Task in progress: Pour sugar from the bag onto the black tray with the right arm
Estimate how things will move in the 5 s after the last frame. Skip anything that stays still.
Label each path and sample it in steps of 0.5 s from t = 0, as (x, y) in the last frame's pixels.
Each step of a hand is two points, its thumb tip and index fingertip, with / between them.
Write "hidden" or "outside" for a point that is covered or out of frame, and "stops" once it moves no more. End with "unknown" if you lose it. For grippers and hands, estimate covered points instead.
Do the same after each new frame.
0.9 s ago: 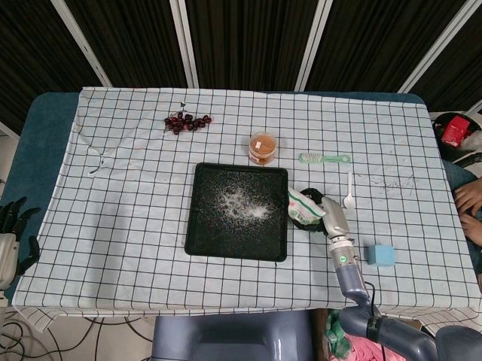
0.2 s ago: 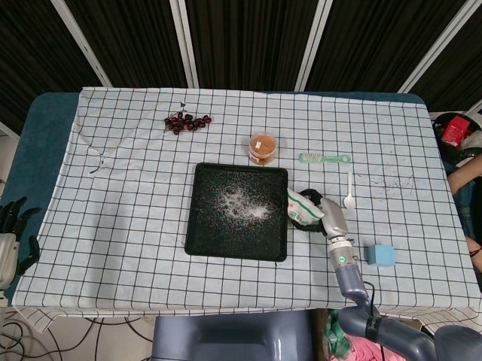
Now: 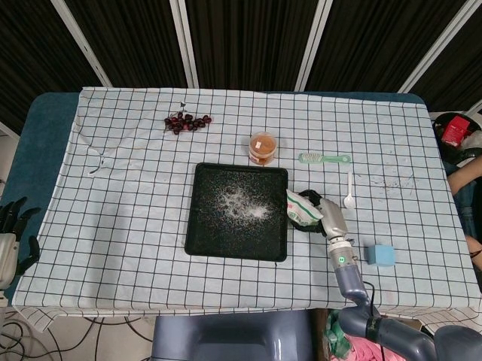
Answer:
white and green sugar bag: (304, 211) (306, 209) (308, 203) (301, 204) (291, 208) (282, 207) (277, 202) (276, 201) (276, 202) (274, 202) (269, 202)
right robot hand: (291, 220)/(297, 196) (294, 217)/(301, 196) (295, 210)/(303, 189) (297, 214)/(296, 189) (293, 218)/(290, 194) (289, 217)/(282, 195) (287, 211)/(276, 192) (286, 209)/(274, 191) (286, 208)/(274, 192) (284, 208)/(272, 192) (280, 209)/(270, 191)

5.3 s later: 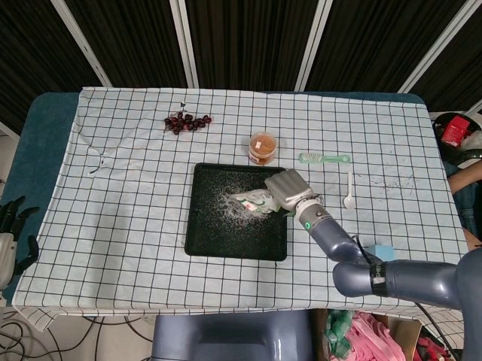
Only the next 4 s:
white and green sugar bag: (261, 202) (277, 198) (298, 197) (302, 199) (301, 202) (300, 207) (300, 210) stops
right robot hand: (277, 211)/(267, 189) (281, 207)/(281, 184) (293, 207)/(296, 182) (296, 209)/(300, 185) (294, 212)/(298, 189) (293, 217)/(297, 193) (294, 223)/(297, 193) (316, 231)/(319, 197) (359, 240)/(361, 199)

